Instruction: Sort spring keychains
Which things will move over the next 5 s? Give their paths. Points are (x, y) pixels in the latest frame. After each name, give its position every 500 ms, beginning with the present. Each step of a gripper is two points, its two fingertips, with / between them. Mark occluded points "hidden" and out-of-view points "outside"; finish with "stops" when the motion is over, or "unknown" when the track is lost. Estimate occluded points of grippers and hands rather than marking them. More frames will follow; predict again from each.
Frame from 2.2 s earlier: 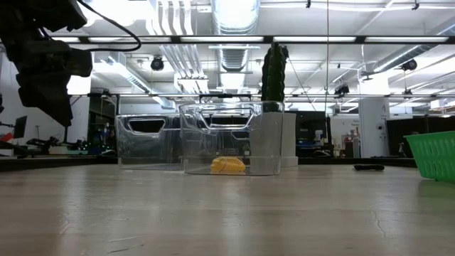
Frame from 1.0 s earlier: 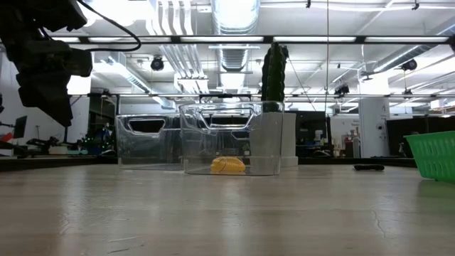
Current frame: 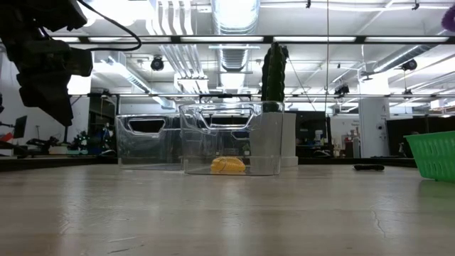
robot's left gripper: (68, 121)/(70, 115) (68, 121)/(70, 115) (72, 119)/(74, 114) (73, 119)/(75, 114) (75, 119)/(79, 114) (76, 119)/(79, 114) (72, 114)/(75, 108) (95, 64)/(96, 53) (99, 44)/(103, 31) (58, 34)/(65, 19) (12, 27)/(24, 11)
robot's right gripper: outside outside outside outside outside outside outside outside (399, 2)/(398, 9) outside/(398, 0) outside

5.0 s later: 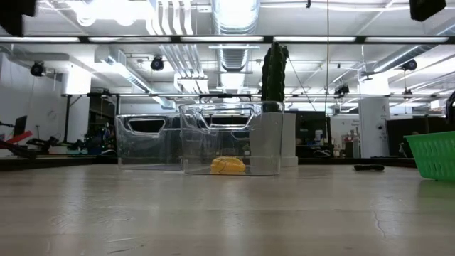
robot's left gripper: (12, 27)/(24, 11) outside outside outside outside outside outside outside outside outside outside
robot's right gripper: outside outside outside (431, 8)/(426, 13) (398, 50)/(396, 53) (399, 64)/(397, 67) (405, 62)/(403, 65) (391, 58)/(390, 61) (389, 68)/(388, 71) stops

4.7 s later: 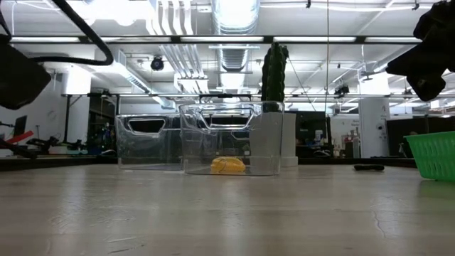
purple spring keychain: hidden hidden hidden hidden (166, 31) (308, 11) (339, 5) (338, 3) (336, 2) (329, 0) (325, 0)
robot's left gripper: outside outside outside outside (190, 13)/(190, 13) outside outside outside outside outside outside
robot's right gripper: (389, 68)/(388, 70) (387, 68)/(386, 70) (386, 68)/(385, 71) (385, 69)/(384, 71) (386, 68)/(385, 70) (386, 68)/(385, 70) (385, 64)/(384, 67) (387, 2)/(384, 6) outside outside outside

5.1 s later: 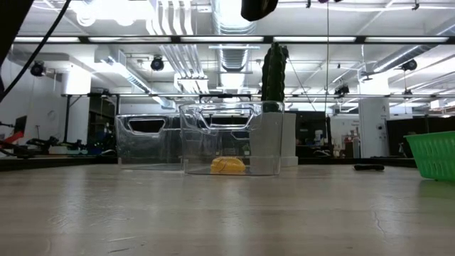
purple spring keychain: (324, 0) (327, 0) (327, 0) (324, 1) (325, 1) (325, 2) (322, 3) (321, 6) (323, 10) (323, 13) (328, 19)
robot's right gripper: (333, 1)/(322, 2) (323, 2)/(320, 2) (335, 14)/(335, 14) (352, 10)/(340, 12) (343, 13)/(330, 13) (329, 29)/(317, 26) (327, 15)/(319, 14) (326, 12)/(316, 10) (321, 11)/(320, 11) (320, 12)/(320, 12) (326, 20)/(326, 20)

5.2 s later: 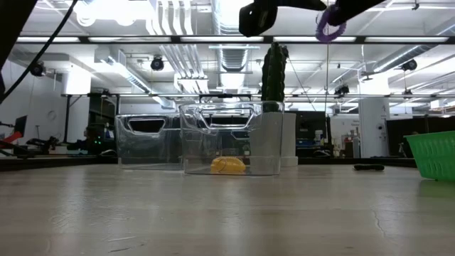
purple spring keychain: (331, 23) (374, 39) (446, 53) hidden hidden hidden hidden hidden hidden hidden hidden
robot's left gripper: (316, 3)/outside (255, 5)/outside outside outside outside stops
robot's right gripper: (331, 25)/(331, 25) (368, 45)/(368, 45) (449, 49)/(449, 49) outside outside outside (396, 72)/(393, 72) (359, 90)/(359, 88) (356, 118)/(360, 117) (365, 141)/(371, 140) (363, 142)/(371, 141)

